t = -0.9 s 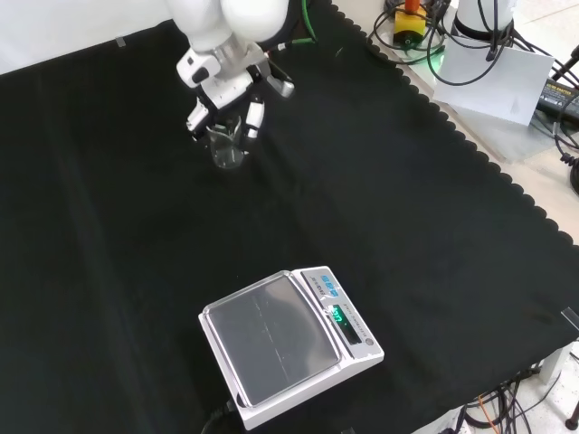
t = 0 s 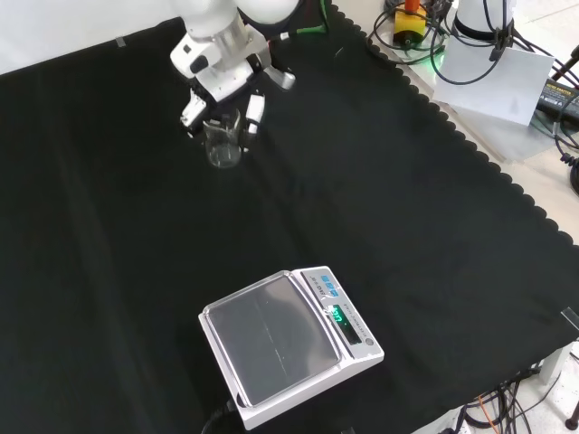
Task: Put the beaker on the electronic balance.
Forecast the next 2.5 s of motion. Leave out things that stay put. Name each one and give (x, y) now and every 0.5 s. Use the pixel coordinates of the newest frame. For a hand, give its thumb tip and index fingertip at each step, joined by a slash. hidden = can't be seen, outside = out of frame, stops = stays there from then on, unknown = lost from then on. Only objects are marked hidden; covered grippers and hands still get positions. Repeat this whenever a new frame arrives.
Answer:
clear glass beaker: (223, 139) (233, 176) (249, 219) (262, 262) (268, 293) (269, 295)
white robot hand: (244, 147)/(197, 136) (259, 184)/(207, 177) (277, 226)/(224, 227) (292, 267)/(238, 275) (296, 293)/(245, 307) (297, 295)/(246, 310)

